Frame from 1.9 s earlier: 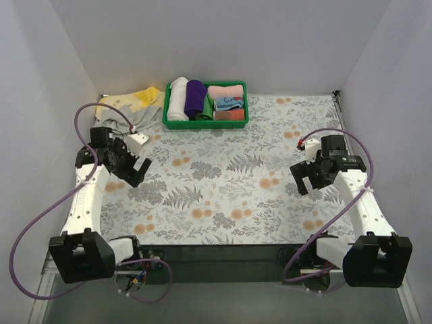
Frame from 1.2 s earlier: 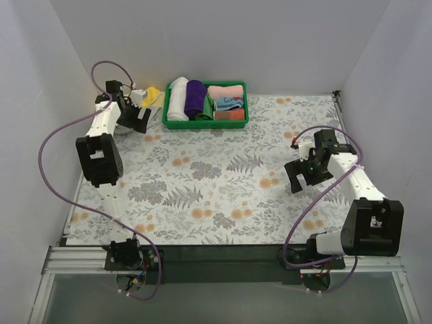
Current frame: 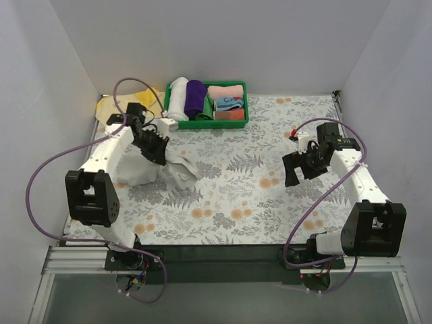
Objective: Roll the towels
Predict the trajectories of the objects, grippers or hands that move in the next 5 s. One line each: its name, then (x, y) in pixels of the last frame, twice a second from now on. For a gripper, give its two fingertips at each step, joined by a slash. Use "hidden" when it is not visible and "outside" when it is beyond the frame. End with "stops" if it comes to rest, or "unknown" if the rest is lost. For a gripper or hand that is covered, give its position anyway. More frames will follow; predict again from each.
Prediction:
grey towel: (155, 169) (194, 175) (194, 175) (194, 175) (194, 175) (197, 171) (205, 163) (210, 159) (214, 161) (216, 162) (216, 164)
robot's left gripper: (164, 162)/(165, 164) (197, 153)/(212, 162) (202, 170)/(203, 179) (187, 161)/(191, 172) (186, 163)/(189, 174) (185, 149)/(186, 151) (182, 129)/(183, 131) (190, 139)/(190, 141) (179, 142)/(184, 156) (202, 171)/(202, 185) (201, 179)/(201, 181)
robot's right gripper: (286, 184)/(306, 176) (278, 182)/(293, 176) (257, 190)/(265, 186) (245, 189)/(255, 184) (242, 184)/(247, 182) (255, 180)/(256, 180) (270, 151)/(271, 150) (277, 158)/(277, 157) (275, 152)/(276, 152) (278, 156)/(279, 155) (279, 160)/(280, 159)

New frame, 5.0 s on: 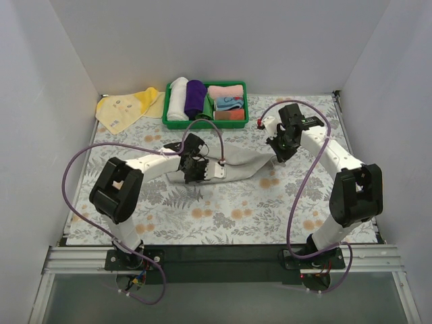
grey towel: (216, 164) (225, 185) (220, 176) (220, 176) (220, 176) (220, 176) (220, 175) (220, 175) (220, 175) (220, 175) (215, 173)
robot's left gripper: (200, 180)/(200, 183) (200, 181)/(199, 184) (185, 161)/(187, 168) (187, 175)/(186, 184) (186, 186)/(185, 194) (188, 186)/(187, 195) (188, 190)/(188, 193) (187, 178)/(187, 185) (188, 183)/(188, 190) (189, 187)/(189, 189) (189, 180)/(189, 182)
robot's right gripper: (280, 161)/(280, 160) (286, 174)/(287, 173) (281, 171)/(281, 171) stops

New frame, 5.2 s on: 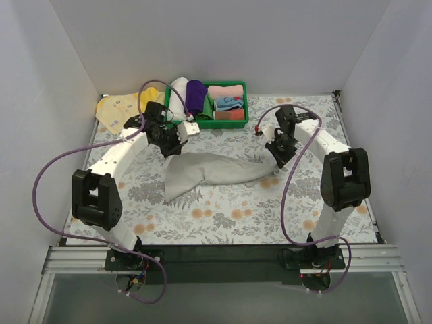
grey towel: (213, 171) (228, 164) (230, 163) (230, 163) (230, 163) (232, 158) (236, 161) (234, 183) (226, 177) (223, 173) (223, 170)
robot's left gripper: (180, 152)/(181, 154) (162, 123)/(164, 125) (174, 135)/(180, 146) (198, 140)/(204, 148) (200, 137)/(206, 144) (201, 143)/(202, 145) (178, 138)/(179, 140) (174, 159)/(176, 161) (162, 149)/(171, 156) (168, 156)/(172, 163) (173, 187)/(175, 192)
robot's right gripper: (280, 167)/(281, 166) (287, 147)/(288, 146) (292, 160)/(293, 159) (292, 163)/(293, 162) (293, 163)/(293, 162) (295, 163)/(296, 162) (311, 153)/(312, 152) (306, 160)/(307, 158) (273, 144)/(283, 129) (292, 161)/(296, 155) (282, 180)/(284, 178)

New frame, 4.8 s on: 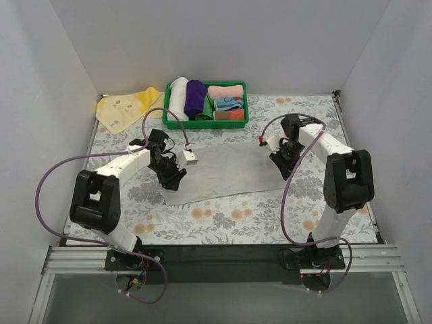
robot's left gripper: (176, 184)/(178, 190) (173, 174)/(175, 178) (172, 168)/(174, 175) (167, 183)/(169, 187) (165, 184)/(166, 187) (159, 199)/(160, 202) (158, 150)/(166, 166) (159, 143)/(166, 151) (159, 142)/(168, 151) (154, 143)/(164, 152) (157, 146)/(166, 152)
robot's right gripper: (284, 179)/(286, 177) (277, 190)/(278, 189) (275, 177)/(276, 176) (283, 187)/(284, 186) (287, 187)/(288, 186) (283, 194)/(283, 193) (272, 158)/(282, 147) (278, 151)/(284, 147) (274, 148)/(280, 144) (274, 151)/(276, 149) (274, 151)/(275, 150)

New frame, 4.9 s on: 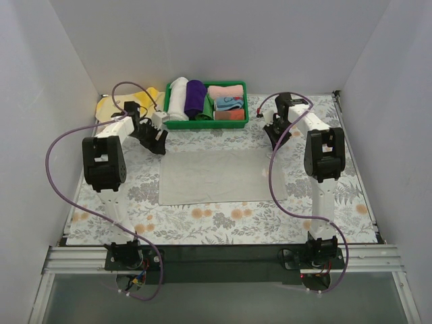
grey towel: (221, 177) (221, 177) (221, 177) (221, 177) (221, 177) (221, 173) (221, 174) (221, 182) (221, 183) stops
robot's left gripper: (157, 146)/(166, 153) (161, 148)/(167, 152) (168, 152)/(172, 156) (167, 152)/(171, 156) (163, 153)/(167, 157) (165, 151)/(166, 152) (160, 149)/(162, 150) (161, 184)/(162, 186) (161, 186)/(161, 188) (159, 182)/(160, 185) (160, 196)/(161, 198)
robot's right gripper: (274, 151)/(275, 150) (274, 151)/(275, 150) (274, 151)/(275, 150) (274, 151)/(275, 150) (274, 151)/(275, 150) (275, 146)/(276, 145) (280, 147)/(281, 147) (284, 177)/(285, 176) (283, 181)/(284, 180) (284, 177)/(284, 176) (283, 184)/(284, 183)

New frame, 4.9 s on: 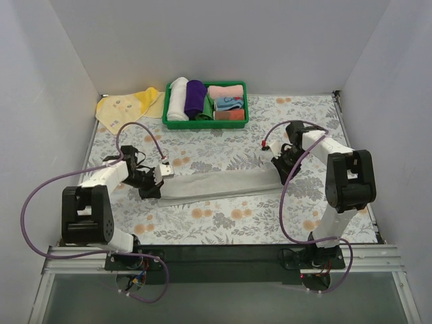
grey towel: (221, 186) (220, 186) (220, 186) (220, 186) (220, 186) (222, 184) (221, 180) (220, 178) (220, 176) stops
robot's left gripper: (160, 195)/(161, 197) (158, 189)/(159, 201) (158, 170)/(163, 181) (159, 171)/(165, 182) (160, 173)/(165, 181) (162, 176)/(163, 177) (163, 172)/(163, 173) (160, 150)/(166, 156) (164, 157)/(171, 163) (164, 163)/(171, 169) (165, 170)/(170, 175)
robot's right gripper: (283, 184)/(284, 183) (281, 183)/(285, 178) (279, 163)/(284, 157) (276, 167)/(283, 160) (275, 170)/(279, 165) (279, 167)/(279, 166) (279, 168)/(279, 167) (279, 165)/(285, 160) (278, 172)/(286, 167) (279, 181)/(286, 179) (279, 169)/(283, 168)

